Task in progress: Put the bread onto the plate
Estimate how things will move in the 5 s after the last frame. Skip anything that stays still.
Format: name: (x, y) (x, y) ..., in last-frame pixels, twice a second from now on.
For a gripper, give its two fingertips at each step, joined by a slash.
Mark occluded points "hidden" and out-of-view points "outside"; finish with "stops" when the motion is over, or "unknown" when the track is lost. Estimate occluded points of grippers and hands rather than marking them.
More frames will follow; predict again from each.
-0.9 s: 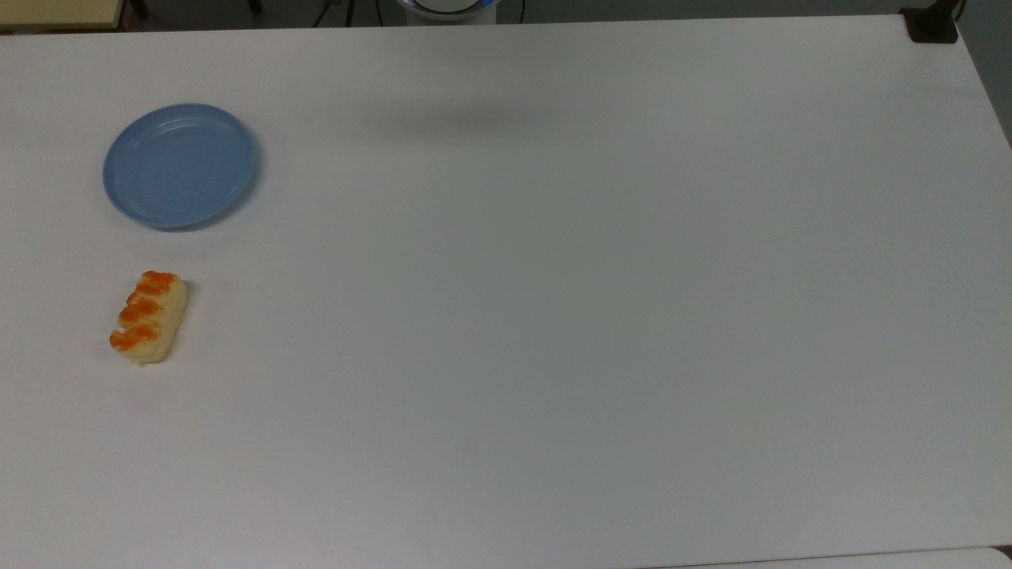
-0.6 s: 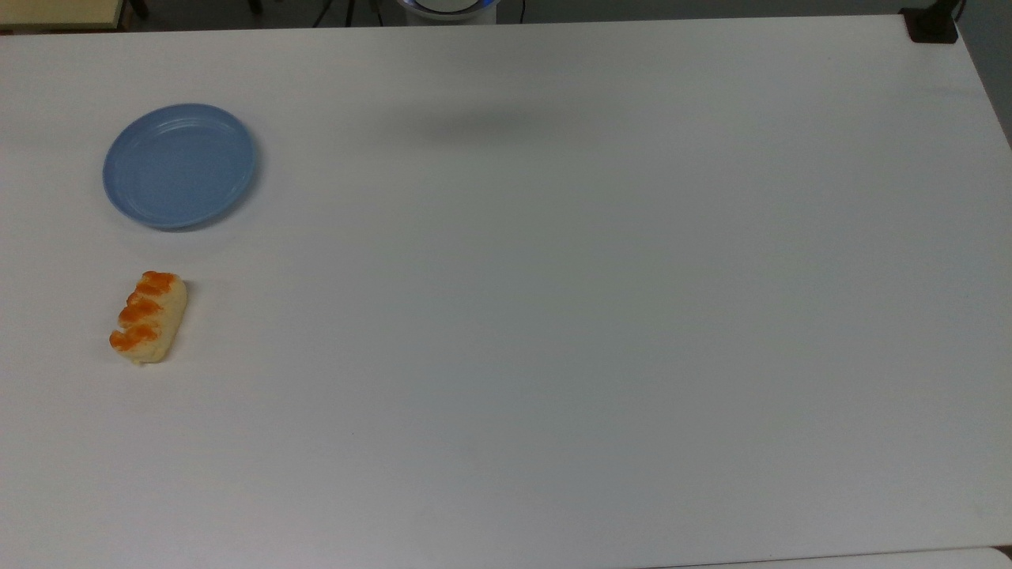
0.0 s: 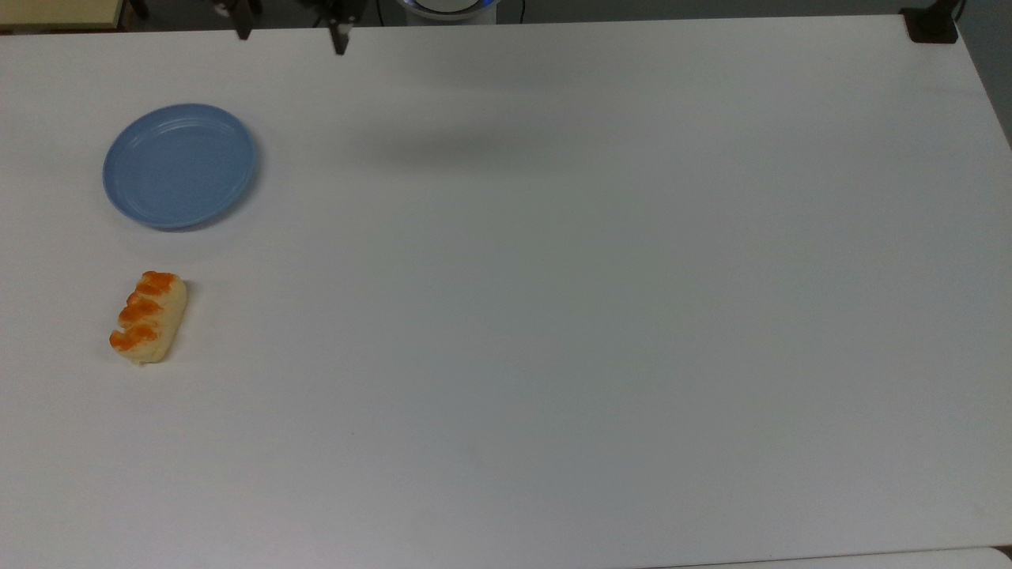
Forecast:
toasted bread roll: (149, 318) (149, 318) (149, 318) (149, 318) (145, 324) (128, 324) (152, 223) (210, 183) stops
gripper: (250, 31)/(338, 45) (144, 173)/(223, 196) (116, 256)/(188, 281) (106, 268)/(171, 292) (130, 289)/(173, 307) (136, 300)/(144, 304) (145, 194)/(153, 196) (200, 156)/(210, 157) (150, 139)/(213, 148) (152, 94)/(231, 114) (292, 61)/(374, 81)

